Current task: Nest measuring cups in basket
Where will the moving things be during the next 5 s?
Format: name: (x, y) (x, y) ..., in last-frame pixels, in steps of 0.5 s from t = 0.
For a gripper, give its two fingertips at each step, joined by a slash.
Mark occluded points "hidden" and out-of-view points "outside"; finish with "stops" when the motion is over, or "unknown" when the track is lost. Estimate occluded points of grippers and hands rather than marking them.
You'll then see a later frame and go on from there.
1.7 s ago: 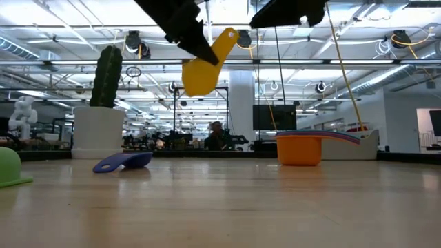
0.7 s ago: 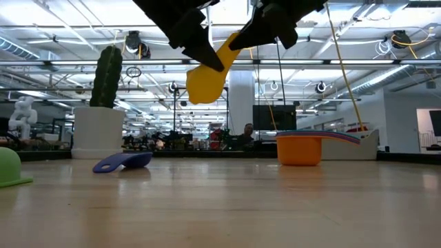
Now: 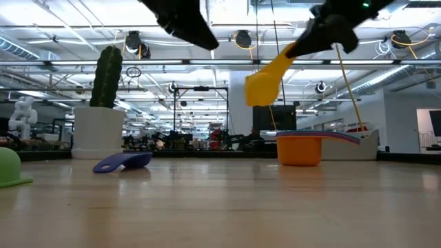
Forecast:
yellow measuring cup: (268, 79) (288, 97) (303, 112) (304, 114) (307, 121) (308, 138) stops
robot's left gripper: (214, 49)/(218, 47) (214, 51)/(217, 50) (217, 52)/(220, 51) (217, 52)/(220, 52) (217, 53)/(219, 52) (220, 50)/(221, 49) (227, 43)/(230, 41) (226, 44)/(229, 43) (215, 45)/(216, 43) (159, 68)/(153, 70) (41, 65)/(2, 56)
robot's right gripper: (287, 56)/(287, 56) (321, 76)/(321, 76) (326, 91)/(326, 90) (327, 95)/(325, 90) (339, 112)/(335, 109) (347, 117)/(343, 116) (338, 118)/(340, 116) (338, 140)/(337, 140) (339, 137)/(338, 138) (326, 100)/(325, 102) (331, 95)/(330, 97)

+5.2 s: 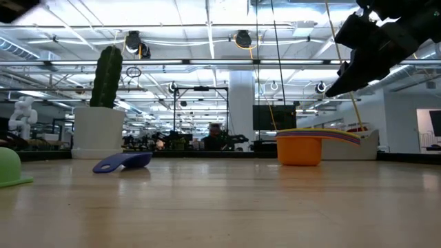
green measuring cup: (3, 169) (3, 169) (3, 169) (59, 167) (88, 165) (100, 162) (118, 154) (164, 125) (209, 96) (240, 80) (252, 77)
dark blue measuring cup: (125, 161) (125, 161) (125, 161) (126, 161) (129, 161) (134, 160) stops
robot's left gripper: outside outside outside outside outside (11, 184)/outside (85, 137)/(85, 138) (179, 59)/(179, 60) (213, 60)/(213, 60) (220, 58)/(220, 58) (222, 38)/(223, 41)
robot's right gripper: (331, 92)/(329, 94) (329, 81)/(327, 84) (338, 75)/(335, 79) (336, 68)/(333, 73) (338, 67)/(335, 72) (339, 67)/(335, 72) (319, 54)/(317, 59) (256, 40)/(256, 42) (226, 47)/(228, 47) (226, 70)/(226, 70) (239, 66)/(239, 66)

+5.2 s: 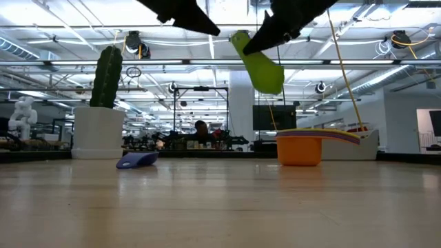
green measuring cup: (260, 66) (257, 31) (248, 5) (244, 0) (243, 0) (243, 0) (241, 0) (224, 15) (200, 54) (200, 56) (201, 58)
robot's left gripper: (216, 34)/(220, 35) (228, 26)/(232, 19) (235, 32)/(237, 22) (239, 31)/(242, 21) (240, 21)/(243, 11) (247, 25)/(248, 22) (245, 15)/(246, 15) (214, 50)/(213, 49) (171, 87)/(171, 87) stops
robot's right gripper: (246, 51)/(246, 51) (249, 3)/(249, 3) outside outside outside outside outside outside/(269, 14) (267, 10)/(261, 33) (248, 16)/(241, 42) (238, 30)/(238, 33)

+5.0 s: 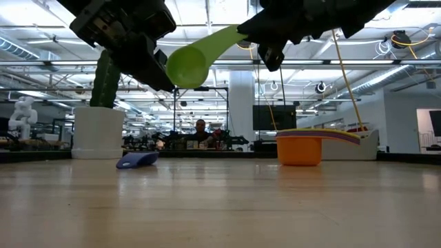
green measuring cup: (201, 58) (217, 66) (272, 70) (292, 88) (302, 103) (302, 107) (303, 112) (305, 117) (307, 123) (308, 132) (309, 134)
robot's left gripper: (173, 90)/(172, 89) (190, 94)/(184, 89) (188, 98)/(181, 95) (190, 91)/(183, 86) (189, 90)/(181, 85) (189, 90)/(181, 85) (189, 90)/(181, 86) (188, 91)/(180, 87) (186, 93)/(178, 89) (186, 94)/(178, 90) (193, 88)/(186, 84)
robot's right gripper: (238, 30)/(238, 33) (250, 34)/(250, 34) (305, 38)/(305, 38) (328, 55)/(328, 55) (333, 80)/(333, 80) (334, 79)/(334, 79) (334, 88)/(334, 90) (334, 92)/(337, 102) (340, 100)/(343, 113) (348, 105)/(351, 117) (331, 90)/(335, 97)

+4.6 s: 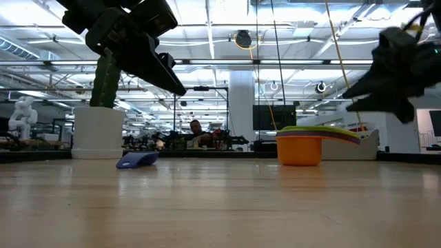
yellow measuring cup: (308, 138) (308, 138) (308, 138) (308, 138) (308, 138) (308, 138) (296, 136) (284, 134) (284, 135) (285, 139) (285, 139)
green measuring cup: (309, 134) (309, 134) (309, 134) (308, 134) (308, 134) (308, 134) (296, 132) (284, 130) (284, 132) (285, 136) (285, 136)
orange measuring cup: (306, 149) (306, 149) (306, 149) (306, 149) (306, 149) (306, 149) (295, 147) (284, 145) (283, 147) stops
magenta measuring cup: (307, 145) (307, 145) (307, 145) (307, 145) (307, 145) (307, 145) (296, 143) (284, 141) (284, 143) stops
light blue measuring cup: (308, 142) (308, 142) (308, 142) (308, 142) (308, 142) (308, 142) (296, 139) (284, 137) (284, 139) (285, 143) (285, 143)
robot's left gripper: (186, 94)/(177, 90) (195, 88)/(189, 83) (194, 90)/(189, 86) (197, 87)/(191, 84) (197, 87)/(191, 84) (197, 88)/(191, 85) (180, 106)/(173, 104) (163, 119)/(155, 119) (138, 133)/(125, 137) (138, 136)/(123, 144) (142, 158)/(126, 168)
robot's right gripper: (345, 96)/(348, 108) (331, 102)/(336, 108) (324, 116)/(332, 117) (329, 126)/(337, 128) (335, 140)/(341, 138) (338, 153)/(338, 151) (322, 147)/(322, 145) (304, 139)/(305, 138) (306, 141)/(307, 140) (316, 129)/(317, 130) (320, 88)/(319, 95)

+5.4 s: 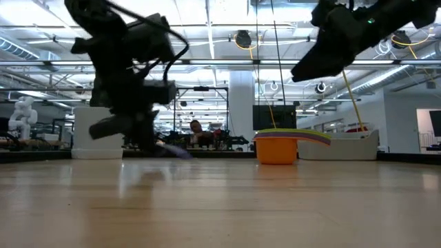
dark blue measuring cup: (167, 150) (219, 77) (263, 56) (284, 91) (287, 122) (286, 126) (286, 131) stops
robot's left gripper: (155, 152)/(154, 153) (217, 83)/(217, 83) (260, 62)/(261, 61) (281, 96)/(283, 96) (280, 112)/(285, 112) (280, 97)/(286, 96) (224, 63)/(228, 60) (208, 81)/(210, 80) (209, 79)/(211, 77) (209, 79)/(211, 77) (211, 76)/(213, 74)
robot's right gripper: (293, 72)/(294, 79) (285, 69)/(284, 64) (325, 24)/(324, 26) (332, 17)/(330, 21) (331, 15)/(329, 19) (330, 30)/(328, 36) (313, 94)/(315, 95) (313, 114)/(313, 116) (318, 130)/(317, 128) (323, 139)/(321, 135) (318, 139)/(317, 136)

